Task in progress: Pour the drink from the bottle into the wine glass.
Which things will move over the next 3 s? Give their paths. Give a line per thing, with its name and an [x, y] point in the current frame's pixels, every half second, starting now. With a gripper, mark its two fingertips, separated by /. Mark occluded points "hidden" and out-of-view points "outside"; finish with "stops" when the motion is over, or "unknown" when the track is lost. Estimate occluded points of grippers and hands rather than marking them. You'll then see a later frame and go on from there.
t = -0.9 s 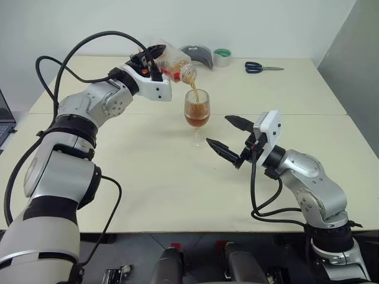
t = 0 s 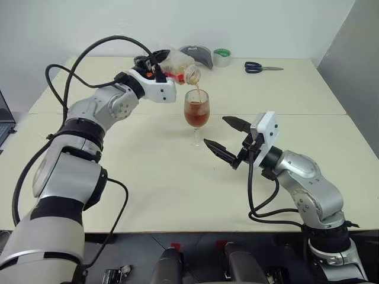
clear plastic bottle with red label: [171, 66] [152, 83] [130, 104] [121, 117] [123, 120] stops
left gripper: [170, 51]/[166, 78] [156, 76]/[145, 93] [138, 104]/[119, 110] [132, 120]/[109, 121] [137, 126]/[109, 126] [139, 135]/[107, 132] [134, 141]/[104, 138]
right gripper: [222, 118]/[204, 139] [215, 122]/[198, 146] [207, 128]/[192, 154] [200, 131]/[186, 157] [201, 132]/[187, 158] [222, 139]/[205, 157] [249, 141]/[227, 151]

